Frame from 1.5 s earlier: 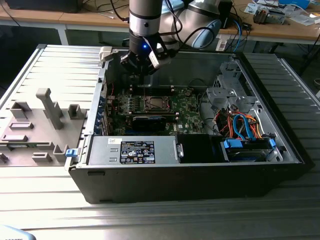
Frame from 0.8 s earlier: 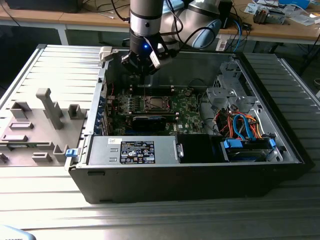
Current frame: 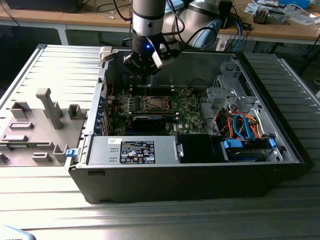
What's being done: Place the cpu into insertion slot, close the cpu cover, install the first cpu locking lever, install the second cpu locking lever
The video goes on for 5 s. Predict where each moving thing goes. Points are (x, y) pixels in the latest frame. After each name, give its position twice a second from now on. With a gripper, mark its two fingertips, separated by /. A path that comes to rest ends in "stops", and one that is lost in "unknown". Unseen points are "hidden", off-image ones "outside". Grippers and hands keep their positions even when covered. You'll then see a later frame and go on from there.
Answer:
metal cpu locking lever: (146, 89) (148, 90) (151, 90) (153, 91) stops

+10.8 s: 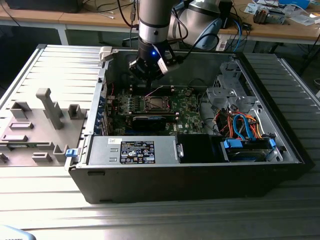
gripper: (148, 88)/(148, 88) (148, 88)/(148, 88) (149, 88)/(148, 88) (149, 89)/(149, 89) (149, 89)/(149, 89) (149, 90)/(149, 90) (150, 91)/(150, 91) (151, 92)/(151, 92) (153, 92)/(153, 92) (155, 93)/(155, 93) (156, 94)/(156, 94)

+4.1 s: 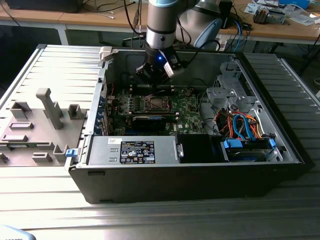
gripper: (154, 92)/(153, 92) (155, 93)/(155, 93) (156, 94)/(156, 94) (157, 95)/(157, 95) (158, 95)/(158, 95) (159, 95)/(159, 95) (160, 95)/(160, 95) (160, 94)/(160, 94) (161, 95)/(160, 95) (161, 98)/(161, 98) (160, 102)/(160, 102)

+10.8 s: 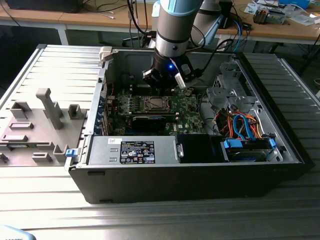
gripper: (161, 95)/(161, 95) (162, 96)/(162, 96) (163, 97)/(162, 97) (163, 98)/(163, 98) (163, 101)/(163, 101) (163, 101)/(163, 101) (163, 102)/(163, 102) stops

